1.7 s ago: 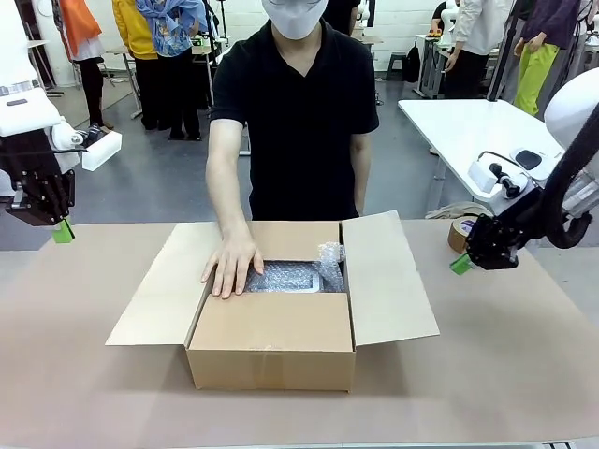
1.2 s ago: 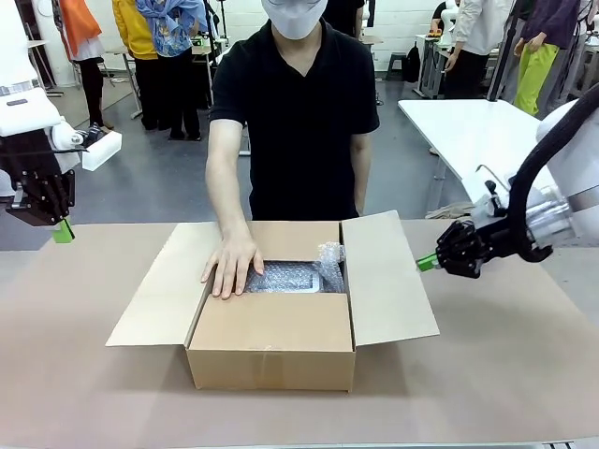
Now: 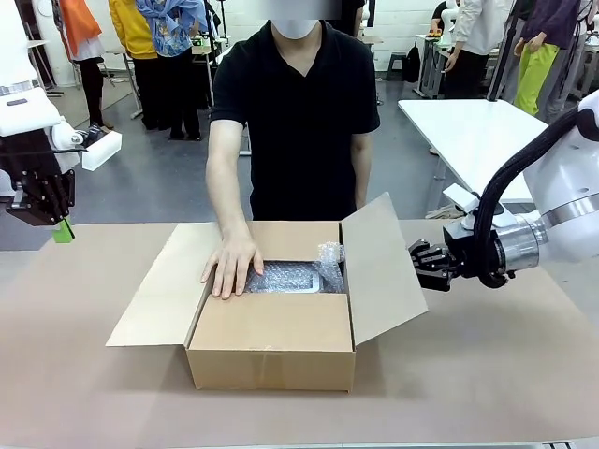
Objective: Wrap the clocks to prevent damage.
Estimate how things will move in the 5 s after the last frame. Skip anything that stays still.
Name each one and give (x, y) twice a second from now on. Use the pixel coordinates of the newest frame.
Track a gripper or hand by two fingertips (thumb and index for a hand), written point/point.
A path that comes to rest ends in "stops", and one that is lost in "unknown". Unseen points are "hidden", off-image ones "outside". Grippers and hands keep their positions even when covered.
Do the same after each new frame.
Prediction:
brown cardboard box: (271, 299) (263, 300) (254, 301) (251, 303) stops
hand on the left: (260, 273)/(239, 294) (260, 274)/(239, 294) (259, 275)/(239, 294) (258, 276)/(239, 293) (256, 277)/(240, 293) (255, 274)/(240, 290) (255, 254)/(241, 269) (241, 227)/(234, 239) outside outside outside
robot's left gripper: (66, 242)/(66, 241) (66, 242)/(66, 241) (66, 242)/(66, 241) (66, 241)/(66, 241) (66, 241)/(66, 241) (66, 241)/(66, 241) (66, 241)/(66, 241) (66, 241)/(66, 241) (67, 241)/(68, 241) (80, 222)/(80, 222) (100, 250)/(100, 249)
robot's right gripper: (381, 276)/(381, 277) (363, 273)/(363, 274) (344, 264)/(344, 264) (340, 270)/(340, 270) (335, 269)/(335, 269) (329, 269)/(329, 269) stops

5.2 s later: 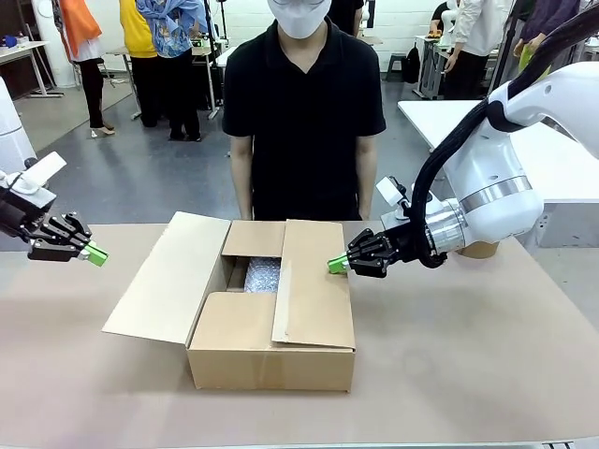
brown cardboard box: (249, 302) (249, 302) (249, 302) (249, 302) (251, 301) (255, 299) (261, 298) (268, 302) (272, 304) stops
brown packing tape roll: (474, 238) (474, 238) (474, 238) (474, 238) (474, 238) (474, 238) (474, 238) (474, 238) (474, 238) (474, 238) (440, 223)
robot's left gripper: (103, 260)/(103, 260) (104, 261)/(104, 261) (118, 269)/(118, 269) (138, 288)/(138, 288) (161, 275)/(161, 275) (177, 273)/(177, 273) (196, 278)/(196, 278) (210, 280)/(210, 280) (218, 278)/(218, 278) (226, 283)/(226, 283) (226, 280)/(226, 279)

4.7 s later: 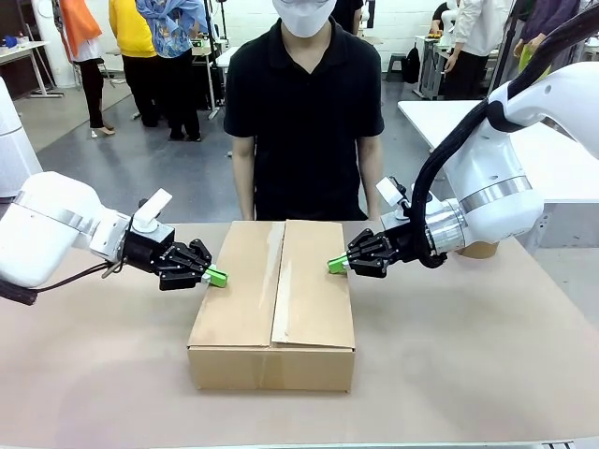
brown packing tape roll: (474, 238) (418, 213) (363, 189) (298, 172) (279, 202) (275, 238) (275, 256) (274, 254) (274, 253) (275, 251) (277, 236)
hand on the left: outside outside (307, 154)/(304, 166) (295, 151)/(295, 166) (269, 180)/(269, 191) (262, 214)/(262, 225) (263, 292)/(262, 306) (267, 333)/(267, 347) (279, 348)/(276, 365) (288, 336)/(282, 361) (298, 324)/(284, 363)
hand on the right: outside outside (337, 155)/(347, 168) (301, 147)/(305, 166) (279, 172)/(288, 188) (276, 213)/(291, 230) (272, 222)/(290, 241) (271, 226)/(290, 244) (273, 239)/(293, 255) (275, 236)/(293, 254) (281, 211)/(293, 229)

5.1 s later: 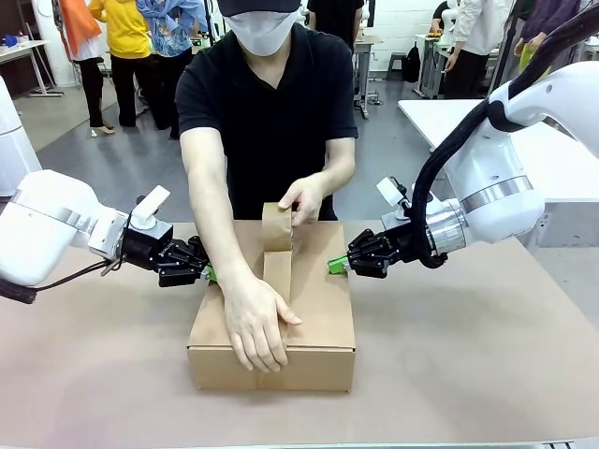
brown packing tape roll: (277, 233) (281, 219) (284, 204) (286, 205) (286, 216) (305, 217) (329, 216) (377, 221) (464, 235) stops
hand on the left: (300, 322)/(285, 363) (301, 321)/(285, 363) (302, 320)/(285, 363) (302, 322)/(285, 363) (302, 325)/(285, 363) (300, 292)/(291, 320) (297, 250)/(297, 266) (288, 215)/(292, 224) (272, 189)/(268, 199) (242, 224)/(237, 237) outside
hand on the right: (282, 206)/(293, 224) (282, 192)/(295, 210) (282, 178)/(296, 195) (284, 185)/(298, 200) (288, 205)/(299, 216) (304, 204)/(315, 216) (322, 199)/(335, 213) (360, 198)/(374, 213) (426, 204)/(442, 216) (348, 223)/(353, 235) (341, 218)/(347, 227)
robot's left gripper: (225, 279)/(226, 279) (225, 279)/(226, 279) (225, 279)/(226, 279) (225, 279)/(226, 279) (225, 279)/(226, 279) (225, 279)/(226, 279) (225, 279)/(226, 279) (225, 279)/(226, 279) (219, 269)/(219, 269) (173, 206)/(173, 206) (127, 183)/(128, 183)
robot's right gripper: (330, 268)/(330, 268) (330, 268)/(330, 268) (330, 268)/(330, 268) (330, 268)/(330, 268) (330, 268)/(330, 268) (330, 268)/(330, 268) (330, 268)/(330, 268) (330, 268)/(330, 268) (335, 260)/(335, 260) (384, 202)/(384, 202) (428, 174)/(429, 174)

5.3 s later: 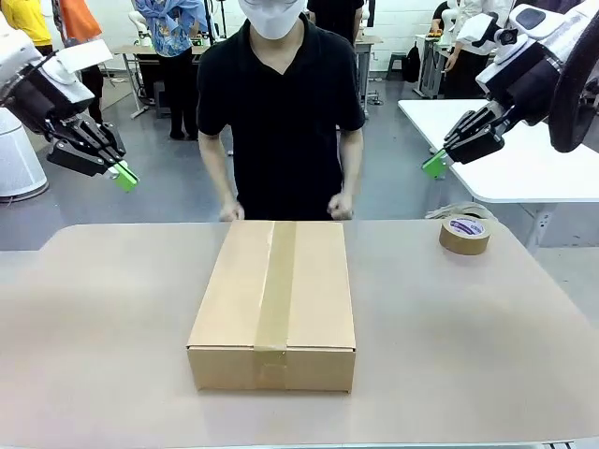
brown cardboard box: (273, 308) (273, 308) (273, 299) (304, 218) (378, 174) (451, 131) (481, 134) (509, 138) (522, 145) stops
hand on the left: (242, 215)/(235, 223) (226, 219)/(219, 249) (233, 213)/(223, 238) (254, 162)/(242, 182) (320, 143)/(325, 160) (387, 124)/(408, 138) (437, 127)/(455, 139) (480, 131)/(494, 141) (488, 141)/(502, 152) (488, 154)/(505, 163) (488, 155)/(505, 163)
hand on the right: (330, 209)/(337, 216) (348, 218)/(354, 264) (334, 215)/(347, 245) (338, 166)/(354, 182) (358, 141)/(376, 145) (377, 117)/(398, 108) (414, 114)/(428, 109) (447, 114)/(456, 112) (460, 124)/(468, 120) (457, 129)/(465, 122) (456, 130)/(465, 122)
robot's left gripper: (133, 187)/(133, 186) (135, 187)/(135, 187) (135, 187)/(135, 187) (122, 190)/(144, 173) (114, 186)/(136, 166) (97, 190)/(123, 170) (80, 184)/(111, 163) (63, 181)/(96, 158) stops
robot's right gripper: (425, 174)/(426, 174) (425, 174)/(425, 174) (425, 173)/(425, 174) (427, 164)/(432, 177) (431, 158)/(436, 171) (450, 158)/(460, 171) (466, 160)/(481, 174) (470, 162)/(487, 175) stops

